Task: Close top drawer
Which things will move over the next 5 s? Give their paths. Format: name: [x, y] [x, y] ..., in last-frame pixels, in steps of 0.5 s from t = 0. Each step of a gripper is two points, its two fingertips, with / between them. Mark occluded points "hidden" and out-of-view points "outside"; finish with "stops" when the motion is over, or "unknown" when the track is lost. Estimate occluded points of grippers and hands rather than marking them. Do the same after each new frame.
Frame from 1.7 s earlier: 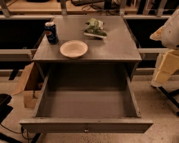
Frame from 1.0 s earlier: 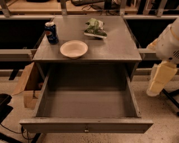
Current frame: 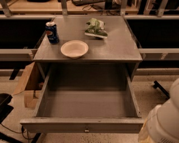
grey wooden drawer: [87, 98] [87, 98] [87, 98] [87, 98] [87, 95] [87, 92] [87, 91] [87, 90] [87, 87] [87, 84] [87, 83]
white gripper with yellow fingers: [140, 138]/[147, 142] outside outside [116, 136]/[119, 142] [115, 131]/[118, 137] [115, 126]/[117, 131] [114, 124]/[116, 130] [113, 120]/[115, 126] [112, 115]/[114, 120] [112, 110]/[113, 116] [111, 106]/[112, 112]

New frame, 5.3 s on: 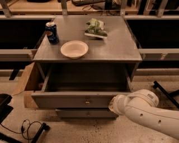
grey wooden drawer: [88, 82] [87, 80] [87, 80] [88, 78] [88, 76] [88, 75] [87, 73] [88, 73] stops
white gripper with yellow fingers: [110, 104]/[111, 109] [108, 99]/[109, 104] [108, 98]/[109, 103] [107, 95]/[109, 100] [107, 93]/[108, 98] [106, 91]/[107, 96] [105, 88]/[106, 93] [106, 87]/[107, 92] [106, 86]/[106, 94] [106, 85]/[106, 98] [106, 84]/[105, 102]

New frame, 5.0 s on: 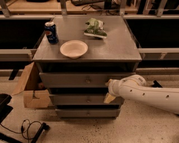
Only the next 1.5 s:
white gripper with yellow fingers: [106, 84]/[105, 102] [108, 86]/[107, 100] [110, 89]/[109, 98] [111, 91]/[111, 97]

